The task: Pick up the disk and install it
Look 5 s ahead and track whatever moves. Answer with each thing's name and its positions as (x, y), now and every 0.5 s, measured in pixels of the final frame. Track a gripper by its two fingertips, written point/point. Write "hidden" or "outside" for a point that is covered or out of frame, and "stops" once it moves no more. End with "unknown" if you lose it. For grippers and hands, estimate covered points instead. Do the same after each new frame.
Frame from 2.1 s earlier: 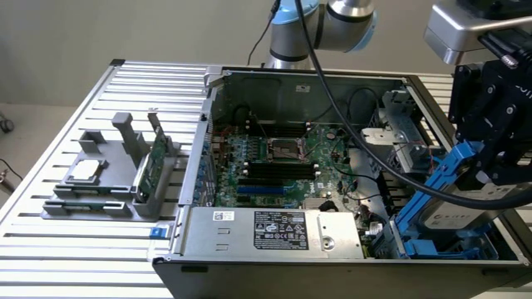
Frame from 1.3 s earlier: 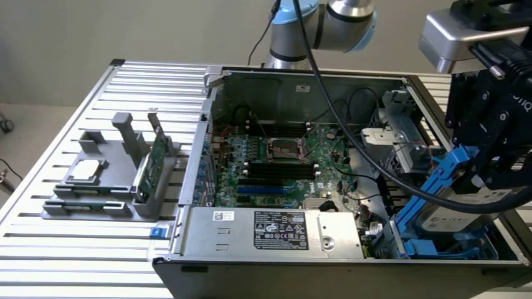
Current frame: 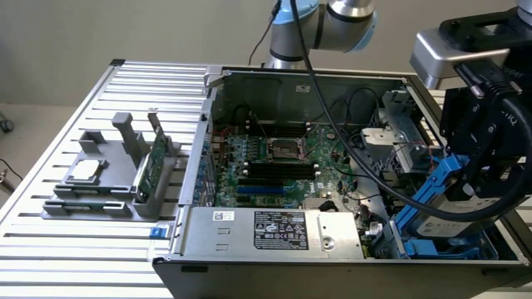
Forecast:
hard disk in blue caddy: (446, 211) (443, 214) (440, 218) (436, 223) (432, 228) (428, 233) (425, 238) (421, 243) stops
gripper: (444, 184)/(453, 202) (442, 187)/(450, 205) (438, 191)/(446, 208) (434, 195)/(441, 212) (430, 199)/(436, 216) (429, 199)/(435, 216) (428, 199)/(435, 216) (427, 196)/(436, 219) (427, 196)/(436, 219) (431, 196)/(440, 219) (434, 196)/(443, 218)

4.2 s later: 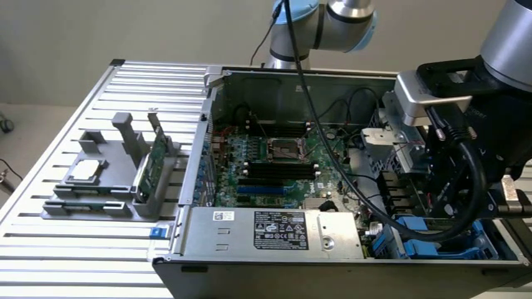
gripper: (428, 196)/(437, 219) (433, 196)/(442, 219) (434, 196)/(443, 218) (434, 193)/(443, 215) (434, 188)/(444, 210) (437, 184)/(447, 206) (444, 183)/(454, 204) (452, 181)/(462, 202) (455, 180)/(466, 201) (457, 179)/(469, 201) (460, 179)/(472, 201)

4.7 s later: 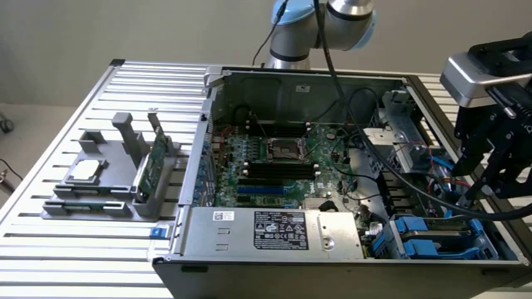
gripper: (458, 179)/(470, 201) (461, 180)/(474, 201) (466, 182)/(479, 202) (472, 188)/(482, 203) (473, 192)/(486, 206) (471, 194)/(485, 208) (467, 195)/(481, 209) (463, 196)/(477, 209) (466, 196)/(480, 209) stops

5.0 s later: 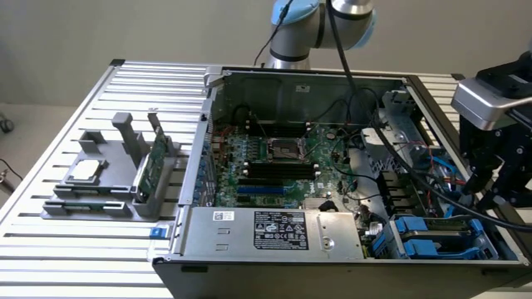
gripper: (469, 197)/(481, 211) (470, 197)/(481, 212) (471, 198)/(481, 213) (472, 199)/(481, 214) (472, 200)/(480, 215) (473, 201)/(479, 216) (473, 202)/(478, 216) (473, 203)/(477, 217) (474, 204)/(475, 217) stops

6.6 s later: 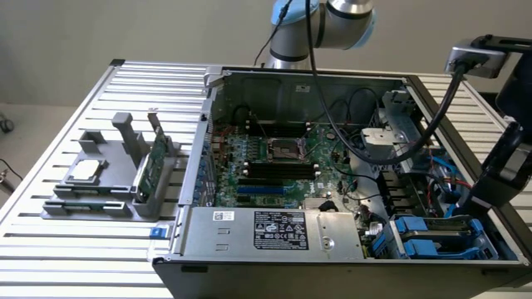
gripper: (473, 207)/(468, 217) (474, 207)/(467, 217) (475, 207)/(467, 216) (475, 207)/(467, 216) (476, 207)/(466, 215) (476, 206)/(465, 213) (475, 205)/(464, 212) (475, 204)/(463, 210) (475, 203)/(462, 209) stops

